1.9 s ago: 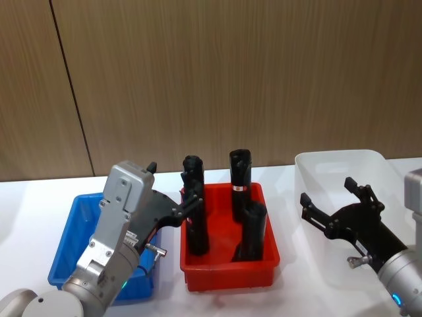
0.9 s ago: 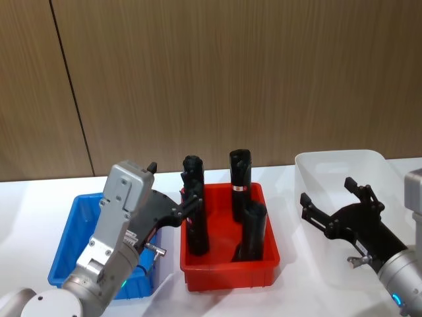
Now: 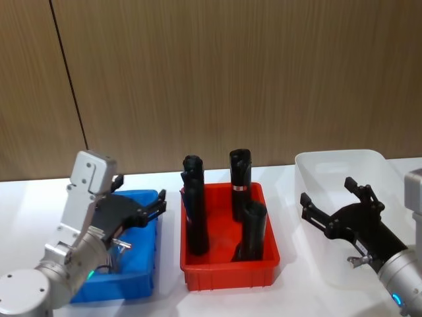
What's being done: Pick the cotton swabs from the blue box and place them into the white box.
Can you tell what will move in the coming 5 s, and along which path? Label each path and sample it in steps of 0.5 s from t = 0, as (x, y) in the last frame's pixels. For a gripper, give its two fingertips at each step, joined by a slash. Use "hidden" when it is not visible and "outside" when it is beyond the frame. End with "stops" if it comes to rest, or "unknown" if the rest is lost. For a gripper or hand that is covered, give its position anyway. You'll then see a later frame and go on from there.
cotton swab jar with blue lid: (106, 253) (106, 253) (106, 253) (106, 253) (106, 253) (106, 253) (106, 253) (107, 252) (111, 241) (126, 223) (146, 207)
robot's left gripper: (120, 182)/(160, 197) (100, 190)/(139, 201) (88, 204)/(127, 211) (81, 224)/(121, 228) (78, 234)/(116, 236) (80, 237)/(118, 241) (84, 241)/(120, 245) (94, 243)/(118, 246) (97, 233)/(121, 237) (111, 207)/(134, 215) (135, 191)/(156, 204)

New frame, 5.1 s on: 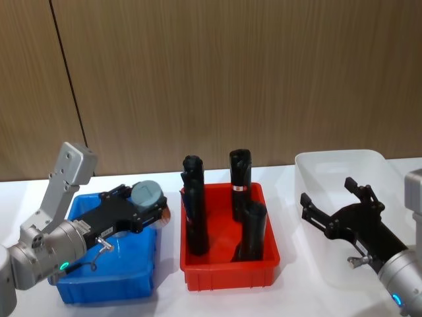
cotton swab jar with blue lid: (150, 204) (172, 214) (193, 224) (210, 232) (211, 234) stops
robot's left gripper: (141, 189)/(162, 203) (168, 188)/(186, 207) (195, 201)/(208, 224) (205, 211)/(215, 236) (207, 214)/(217, 239) stops
robot's right gripper: (303, 195)/(346, 180) (303, 195)/(346, 180) (303, 195)/(346, 180) (303, 195)/(346, 180) (297, 198)/(339, 181) (279, 208)/(316, 185) (255, 230)/(285, 199) (226, 259)/(249, 220) (209, 267)/(229, 226) (205, 262)/(226, 222) (202, 263)/(223, 223)

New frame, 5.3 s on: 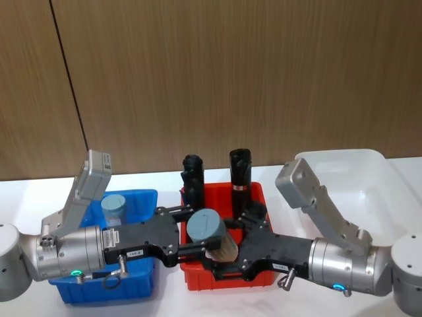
cotton swab jar with blue lid: (212, 237) (212, 237) (212, 236) (225, 231) (257, 212) (303, 184) (347, 169) (359, 212) (373, 248) (378, 248) hidden
robot's left gripper: (207, 215)/(217, 241) (207, 215)/(217, 241) (206, 212)/(219, 245) (204, 210)/(219, 248) (204, 210)/(219, 248) (204, 210)/(219, 248) (204, 210)/(219, 248) (204, 210)/(219, 248) (204, 210)/(219, 248) (204, 206)/(222, 243) (201, 199)/(224, 233)
robot's right gripper: (201, 261)/(223, 222) (202, 255)/(216, 229) (201, 256)/(215, 230) (211, 250)/(226, 225) (245, 227)/(262, 206) (291, 196)/(311, 178) (334, 179)/(356, 165) (352, 190)/(374, 179) (346, 201)/(379, 184) (334, 202)/(367, 185) (313, 201)/(350, 184)

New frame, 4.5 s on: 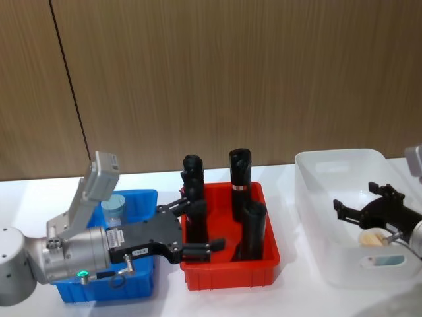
robot's left gripper: (204, 206)/(222, 243) (201, 199)/(224, 233) (194, 192)/(223, 222) (185, 184)/(218, 211) (173, 177)/(210, 201) (158, 170)/(200, 191) (152, 169)/(195, 188) stops
robot's right gripper: (334, 202)/(367, 185) (313, 201)/(350, 184) (303, 196)/(345, 180) (303, 195)/(346, 180) (303, 195)/(346, 180) (303, 195)/(346, 180) (303, 195)/(346, 180) (298, 199)/(339, 183) (278, 214)/(315, 196) (259, 220)/(292, 201) (246, 221)/(277, 202)

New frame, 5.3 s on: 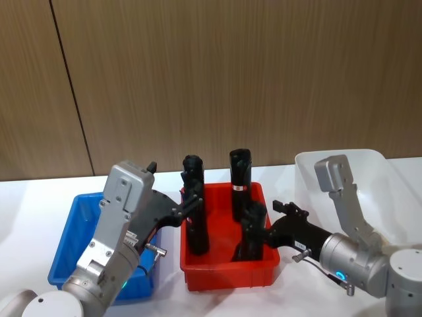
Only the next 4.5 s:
black garbage bag roll: (251, 235) (251, 234) (251, 233) (257, 208) (274, 173) (319, 151) (353, 155) (358, 175) (354, 193) (351, 203)
robot's right gripper: (242, 221)/(273, 203) (240, 222)/(266, 207) (242, 216)/(256, 208) (244, 189)/(256, 182) (269, 147)/(281, 141) (318, 127)/(331, 122) (350, 132)/(363, 127) (352, 153)/(364, 149) (341, 164)/(368, 154) (337, 166)/(371, 154)

